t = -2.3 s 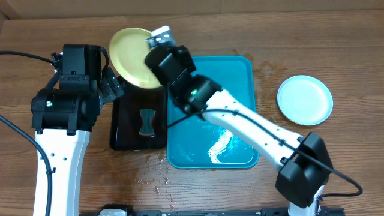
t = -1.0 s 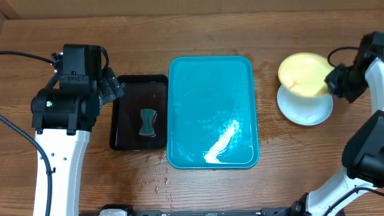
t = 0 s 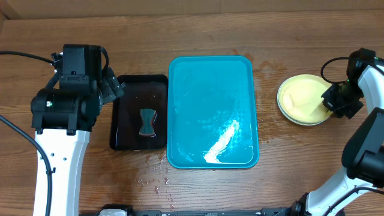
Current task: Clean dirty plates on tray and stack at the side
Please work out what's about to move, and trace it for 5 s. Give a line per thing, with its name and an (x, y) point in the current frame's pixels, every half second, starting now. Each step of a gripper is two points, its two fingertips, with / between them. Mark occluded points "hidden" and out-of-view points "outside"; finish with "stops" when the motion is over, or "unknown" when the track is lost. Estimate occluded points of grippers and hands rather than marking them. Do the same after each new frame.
robot's right gripper: (327, 112)/(333, 116) (307, 92)/(326, 102) (274, 85)/(299, 85) (271, 86)/(295, 84) (271, 86)/(295, 84) (271, 86)/(295, 84) (276, 77)/(302, 74) (285, 59)/(325, 41) (288, 137)/(334, 106) (271, 145)/(310, 121) (268, 129)/(307, 113)

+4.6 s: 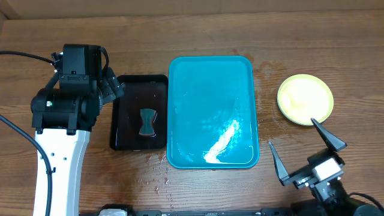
robot's left gripper: (71, 100)/(106, 83) (71, 100)/(106, 83) (71, 100)/(106, 83) (71, 100)/(106, 83) (71, 100)/(106, 83) (71, 100)/(106, 83) (71, 100)/(106, 83) (30, 137)/(70, 111) outside/(40, 210) (10, 179)/(40, 164) (65, 125)/(94, 120)
robot's right gripper: (270, 141)/(309, 119) (273, 124)/(311, 111) (274, 123)/(307, 119) stops

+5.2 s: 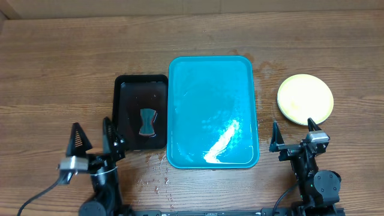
robot's left gripper: (78, 123)/(106, 117) (97, 132)/(125, 123) stops

